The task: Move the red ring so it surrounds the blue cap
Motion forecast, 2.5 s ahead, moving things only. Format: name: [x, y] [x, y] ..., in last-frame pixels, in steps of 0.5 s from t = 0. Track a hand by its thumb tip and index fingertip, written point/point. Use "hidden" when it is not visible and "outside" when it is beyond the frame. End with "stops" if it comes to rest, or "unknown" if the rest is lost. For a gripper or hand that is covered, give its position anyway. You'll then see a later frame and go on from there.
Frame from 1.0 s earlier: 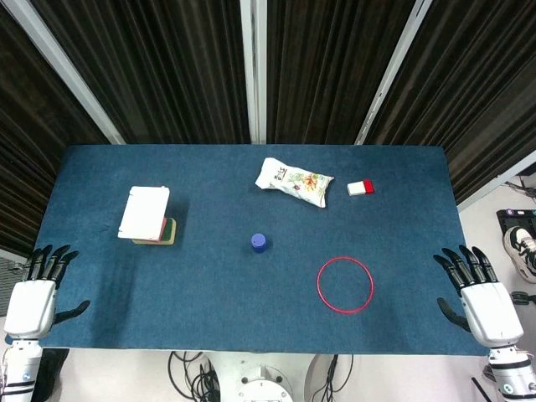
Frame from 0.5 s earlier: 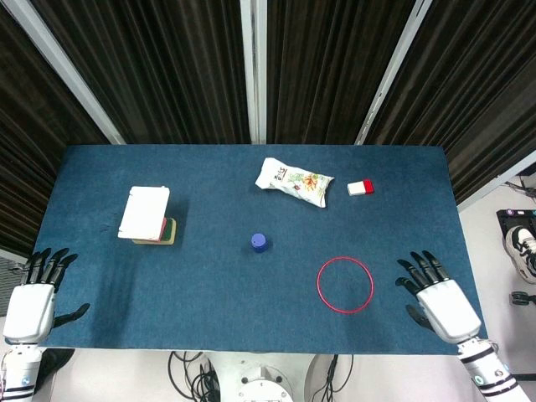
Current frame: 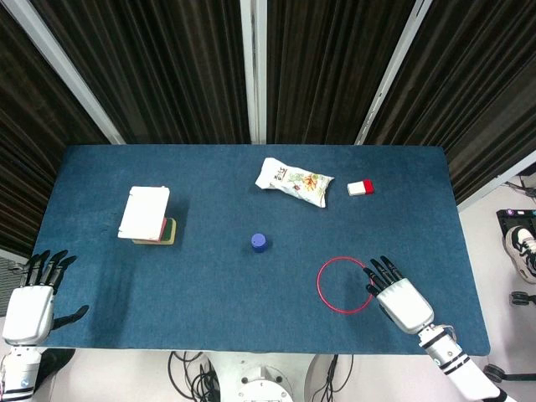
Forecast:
red ring: [345, 285] [345, 285] [351, 283] [350, 271] [299, 244] [269, 245]
right hand: [379, 303]/[368, 291] [371, 305]/[363, 296] [370, 302]/[364, 298] [363, 292]/[361, 289] [320, 264]/[317, 262] [291, 263]/[284, 258]

